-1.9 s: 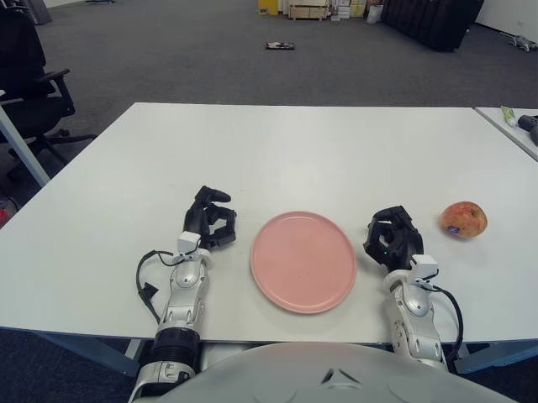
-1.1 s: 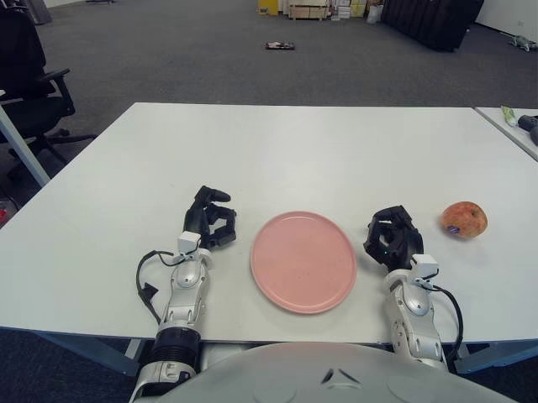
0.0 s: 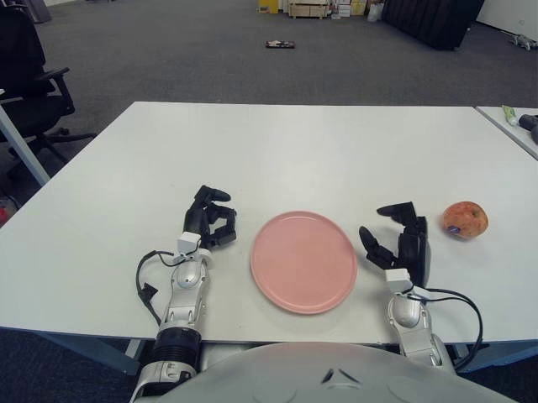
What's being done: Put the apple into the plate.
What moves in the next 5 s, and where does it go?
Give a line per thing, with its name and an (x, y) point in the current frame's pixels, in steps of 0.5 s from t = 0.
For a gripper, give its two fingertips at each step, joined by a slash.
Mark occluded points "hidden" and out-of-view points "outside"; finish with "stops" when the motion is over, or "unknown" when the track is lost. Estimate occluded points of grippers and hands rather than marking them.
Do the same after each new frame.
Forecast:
red apple: (464, 219) (464, 219) (464, 219) (464, 219) (464, 219) (469, 216) (472, 210) (471, 205) (467, 202) (464, 201) (462, 200)
right gripper: (362, 228)/(377, 211) (370, 226)/(412, 181) (403, 212)/(470, 169) (421, 208)/(500, 170) (425, 206)/(505, 174) (430, 207)/(505, 182) (436, 207)/(504, 189) (442, 207)/(501, 196) (442, 207)/(494, 200) (440, 206)/(487, 200) (440, 206)/(485, 199)

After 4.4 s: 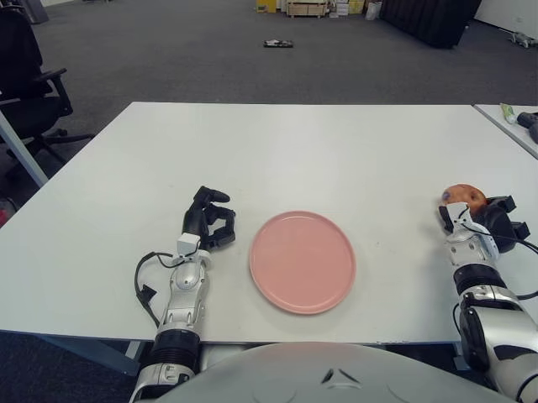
red apple: (464, 201) (463, 200) (461, 200) (460, 200) (454, 199) (432, 194) (410, 188) (393, 181) (389, 172) (397, 175) (414, 183)
right gripper: (440, 207)/(488, 200) (440, 206)/(485, 199) (440, 205)/(483, 198) (440, 205)/(481, 197) (435, 203)/(473, 194) (428, 192)/(453, 187) (419, 182)/(433, 181) (400, 178)/(412, 174) (384, 176)/(397, 170) (368, 186)/(403, 148) (354, 181)/(398, 137)

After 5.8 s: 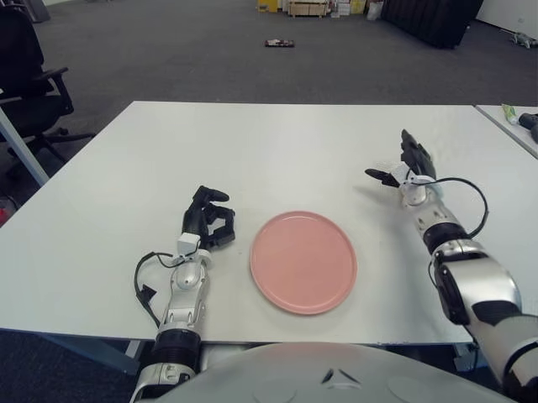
left gripper: (231, 212)/(229, 199) (231, 212)/(229, 199) (231, 212)/(228, 199) (231, 212)/(228, 200) (231, 212)/(229, 200) (231, 212)/(228, 200) (231, 212)/(228, 201) (230, 213)/(227, 201) (229, 213)/(226, 201) (225, 215)/(222, 202) (220, 216)/(217, 203)
right gripper: (366, 171)/(403, 130) (374, 171)/(414, 133) (385, 176)/(425, 144) (395, 182)/(433, 157) (398, 184)/(435, 164) (399, 183)/(435, 167) (403, 180)/(433, 172) (407, 176)/(434, 173) (413, 173)/(437, 174) stops

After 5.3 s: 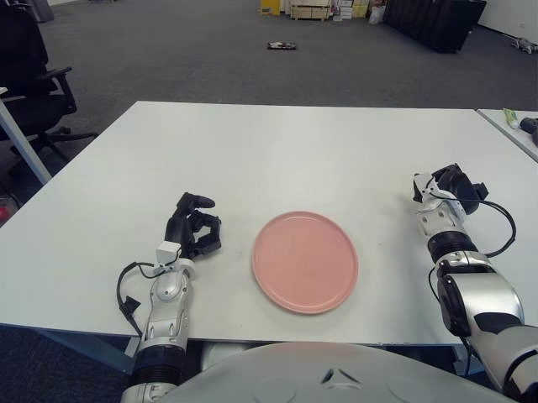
red apple: hidden hidden hidden hidden hidden (464, 233) (464, 235) (451, 235) (453, 235) stops
left gripper: (218, 217)/(214, 204) (216, 217)/(213, 205) (214, 217)/(212, 205) (212, 217)/(210, 204) (210, 217)/(209, 204) stops
right gripper: (416, 175)/(432, 175) (418, 176)/(429, 175) (416, 179)/(428, 176) (408, 177)/(421, 173) (411, 172)/(424, 166) (414, 167)/(427, 160) (409, 167)/(423, 159) (410, 191)/(447, 162) (408, 211)/(462, 176) (409, 227)/(469, 196) (410, 241)/(475, 216)

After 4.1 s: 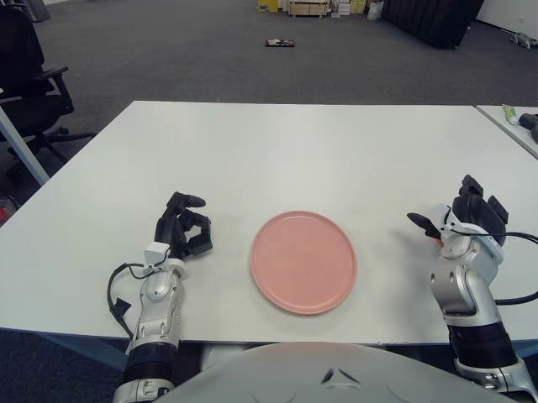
red apple: (454, 235) (455, 235) (456, 236) (457, 235) (455, 231) (453, 227) (452, 224) stops
right gripper: (408, 215)/(464, 180) (409, 230)/(470, 200) (411, 244)/(476, 220) (413, 253)/(480, 236) (418, 239)/(477, 234) (423, 225)/(474, 231) (426, 215)/(470, 224) (428, 209)/(465, 214) (430, 202)/(460, 204) (432, 201)/(457, 203) (434, 201)/(454, 205)

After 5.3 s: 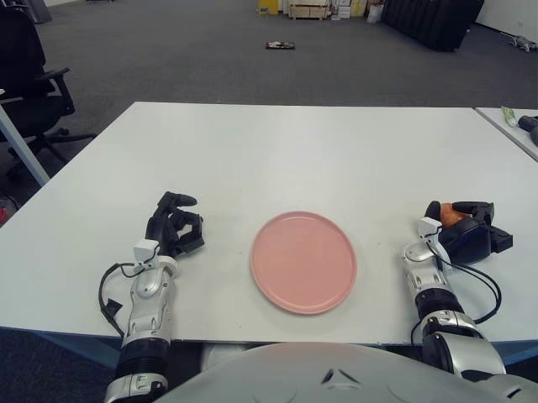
red apple: (452, 221) (444, 218) (437, 216) (435, 216) (437, 217) (438, 218) (435, 216) (435, 216) (435, 216) (436, 205) (435, 197)
right gripper: (435, 201)/(452, 206) (426, 199)/(441, 203) (416, 194)/(430, 197) (403, 177)/(418, 178) (394, 171)/(408, 170) (379, 178)/(405, 163) (388, 216)/(442, 186) (400, 227)/(461, 204) (414, 235)/(478, 223) (426, 234)/(486, 220) (433, 230)/(484, 214)

